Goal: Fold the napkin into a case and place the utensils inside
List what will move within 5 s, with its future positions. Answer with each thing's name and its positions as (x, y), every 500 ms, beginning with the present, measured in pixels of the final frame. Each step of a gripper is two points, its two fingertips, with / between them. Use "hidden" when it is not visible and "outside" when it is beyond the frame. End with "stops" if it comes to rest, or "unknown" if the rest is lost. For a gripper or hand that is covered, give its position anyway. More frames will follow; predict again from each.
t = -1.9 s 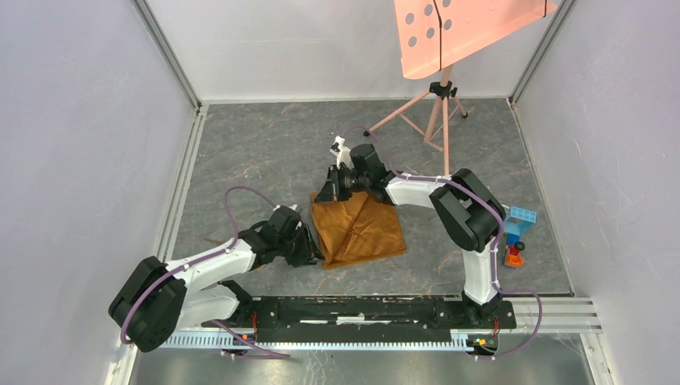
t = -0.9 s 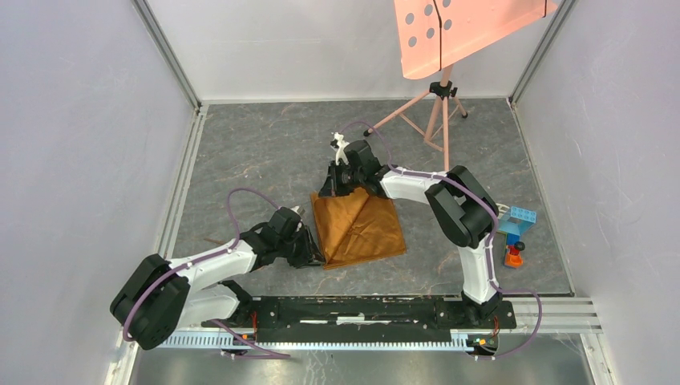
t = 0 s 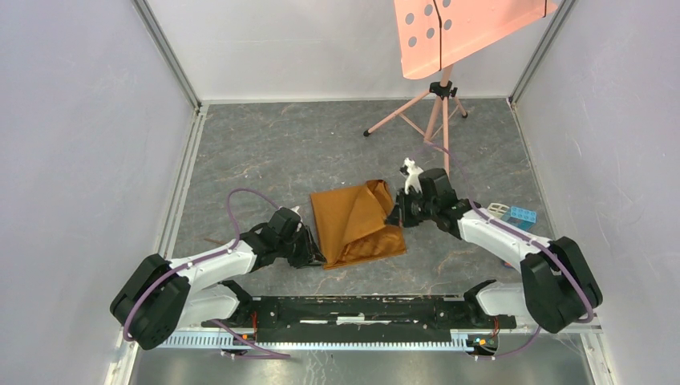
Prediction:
robot's left gripper: (320, 262)/(325, 261) (320, 263)/(325, 261) (314, 268)/(324, 264) (318, 265)/(328, 261) (320, 264)/(327, 261) (321, 263)/(326, 262) (321, 264)/(326, 262) (321, 264)/(325, 262) (322, 264)/(325, 263) (312, 266)/(319, 264) (342, 209)/(345, 207)
robot's right gripper: (385, 221)/(385, 221) (405, 239)/(405, 239) (405, 248)/(405, 248) (389, 244)/(389, 244) (340, 210)/(340, 210) (327, 202)/(327, 202) (325, 199)/(325, 199) (321, 197)/(321, 197) (322, 197)/(322, 197) (317, 196)/(326, 196) (360, 177)/(368, 175)

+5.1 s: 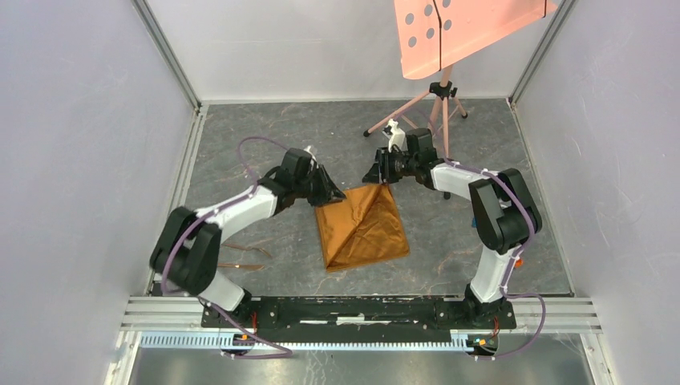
robot's left gripper: (342, 198)/(345, 197) (332, 191)/(333, 191) (320, 200)/(324, 198) (317, 199)/(321, 197) (317, 200)/(320, 198) (317, 198)/(317, 198) stops
robot's right gripper: (363, 180)/(369, 178) (364, 188)/(368, 187) (367, 182)/(373, 180) (371, 187)/(377, 185) (372, 188)/(376, 187) (373, 188)/(378, 187) (373, 185)/(378, 184) (379, 191)/(385, 189) (384, 215)/(390, 214) (384, 215)/(390, 214) (384, 206)/(390, 204)

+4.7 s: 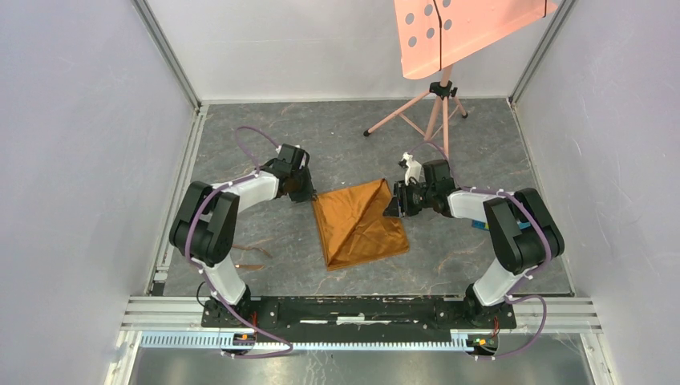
robot's left gripper: (316, 197)/(316, 197) (313, 201)/(313, 201) (311, 202)/(311, 202) (311, 202)/(311, 202) (311, 201)/(311, 201) (294, 185)/(310, 180) (265, 181)/(285, 175) (264, 183)/(284, 178) (265, 193)/(290, 186) (298, 218)/(312, 201) (317, 217)/(324, 205)
robot's right gripper: (385, 213)/(390, 211) (373, 212)/(381, 208) (338, 246)/(340, 244) (337, 252)/(340, 250) (339, 259)/(343, 255) (328, 260)/(338, 245) (333, 260)/(341, 247) (332, 261)/(340, 250) (337, 254)/(337, 254) (338, 246)/(338, 246) (339, 242)/(339, 242)

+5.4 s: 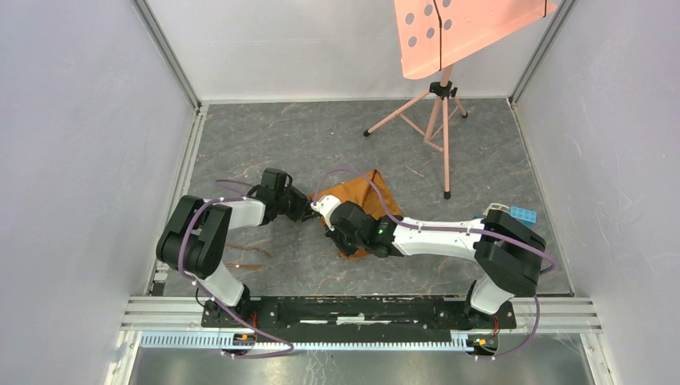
orange-brown cloth napkin: (360, 214) (324, 218) (272, 224) (311, 223) (338, 222) (340, 223) (350, 224) (353, 227) stops
robot's left gripper: (319, 211)/(321, 207) (299, 203)/(299, 203) (277, 180)/(277, 180) (352, 191)/(352, 191) (355, 175)/(377, 174) (303, 197)/(326, 192) (312, 199)/(328, 192) (316, 204)/(329, 197) (313, 205)/(324, 201) (321, 200)/(334, 196) (299, 195)/(321, 187)
robot's right gripper: (338, 243)/(338, 243) (318, 253)/(318, 253) (297, 242)/(297, 242) (364, 240)/(364, 240) (382, 242)/(392, 236) (374, 242)/(384, 236) (392, 233)/(402, 227) (397, 247)/(408, 239) (403, 243)/(407, 240) (406, 244)/(411, 241) (368, 233)/(389, 215)

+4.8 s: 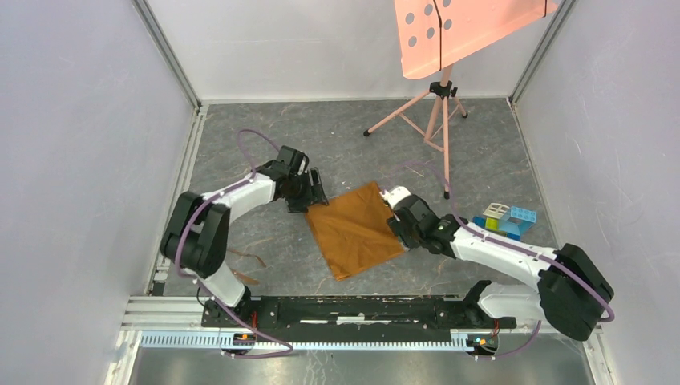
robot's left gripper: (309, 209)/(327, 203) (256, 183)/(281, 169) (247, 195)/(272, 180) (246, 198)/(271, 182) (282, 227)/(300, 209) (304, 224)/(317, 207) (311, 211)/(313, 209) (311, 211)/(311, 211) (323, 205)/(323, 205) (334, 201)/(334, 201) (333, 197)/(342, 196)
robot's right gripper: (401, 238)/(415, 229) (326, 271)/(340, 254) (331, 279)/(342, 266) (337, 273)/(338, 271) (343, 259)/(343, 259) (346, 251)/(346, 251) (349, 253)/(349, 253) (359, 264)/(359, 264) (372, 256)/(372, 256) (377, 257)/(377, 257) (378, 257)/(378, 257)

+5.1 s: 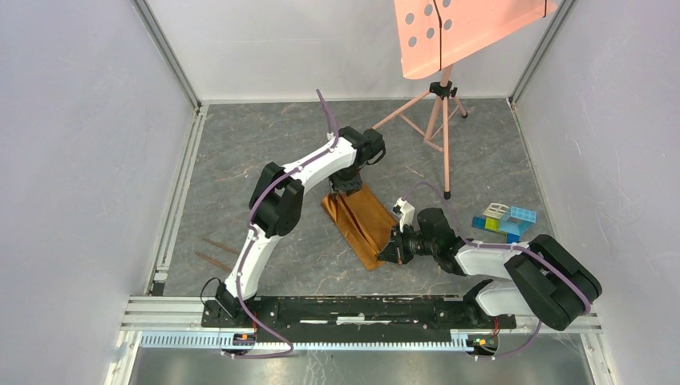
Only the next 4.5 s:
robot's left gripper: (334, 197)/(346, 195) (334, 193)/(350, 189) (341, 199)/(341, 199) (339, 197)/(340, 196) (350, 192)/(351, 191) (347, 195)/(357, 191) (344, 200)/(348, 198) (341, 210)/(344, 207) (340, 209)/(347, 205) (331, 193)/(344, 188)
robot's right gripper: (378, 257)/(378, 257) (376, 256)/(381, 252) (375, 238)/(385, 231) (366, 231)/(373, 226) (369, 230)/(373, 228) (366, 226)/(374, 219) (342, 232)/(344, 230) (347, 247)/(350, 245) (371, 262)/(377, 256) (363, 242)/(369, 238)

